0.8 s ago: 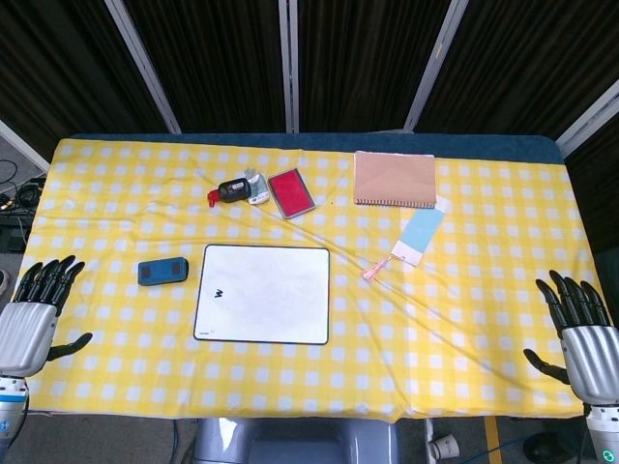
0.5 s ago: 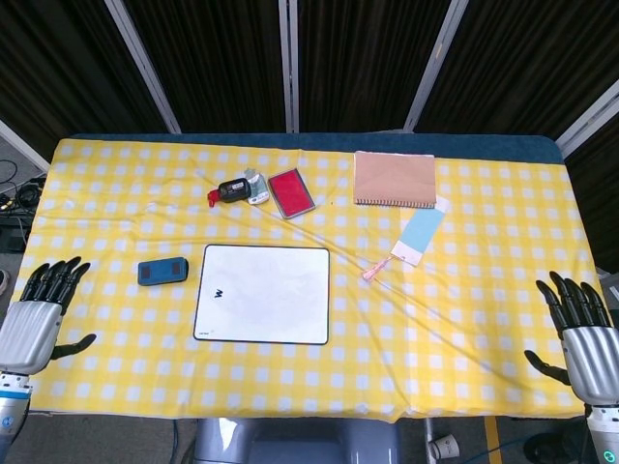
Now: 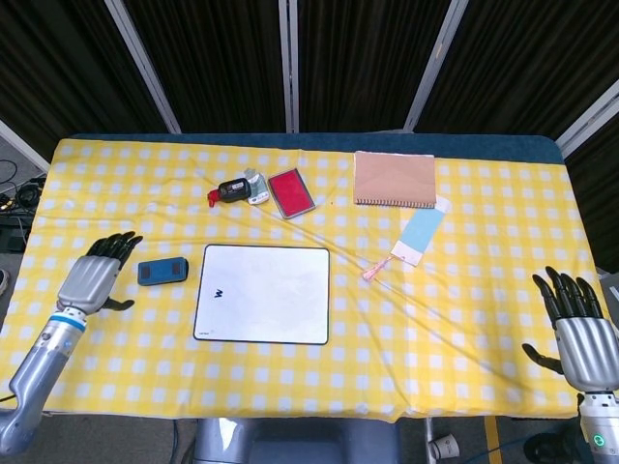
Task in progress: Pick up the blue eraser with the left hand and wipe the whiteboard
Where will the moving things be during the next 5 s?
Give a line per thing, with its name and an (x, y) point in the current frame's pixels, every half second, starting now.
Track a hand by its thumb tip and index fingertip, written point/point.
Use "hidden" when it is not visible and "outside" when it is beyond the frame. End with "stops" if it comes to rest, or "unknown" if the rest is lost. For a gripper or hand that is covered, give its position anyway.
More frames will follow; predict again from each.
blue eraser: (162, 271) (162, 271) (162, 271) (177, 271) (218, 278) (230, 290) (232, 297) (228, 288) (231, 305) (229, 300) (224, 289)
left hand: (133, 303)/(142, 237) (156, 289)/(171, 244) (159, 286)/(171, 251) (172, 286)/(180, 262) (212, 292)/(219, 273) (225, 305)/(230, 287) (227, 312)/(230, 295) (224, 303)/(227, 287) (226, 319)/(230, 304) (225, 314)/(227, 299) (221, 304)/(222, 288)
right hand: (523, 345)/(534, 276) (527, 342)/(538, 274) (533, 344)/(545, 275) (534, 344)/(546, 276) stops

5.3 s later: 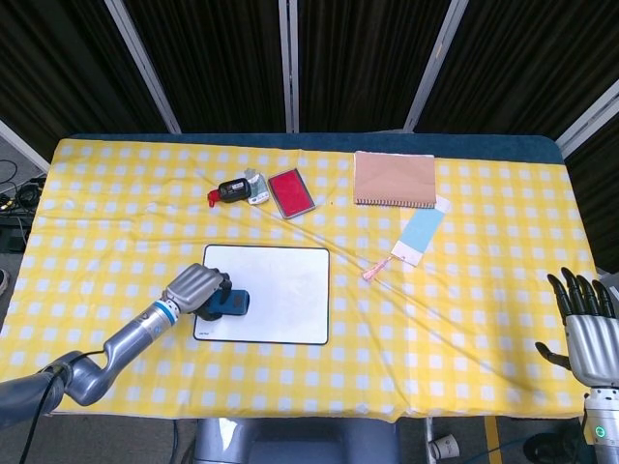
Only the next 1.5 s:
blue eraser: (224, 302) (226, 302) (209, 284) (176, 268)
left hand: (221, 316)/(222, 301) (223, 316)/(224, 301) (206, 298)/(207, 283) (173, 283)/(172, 268)

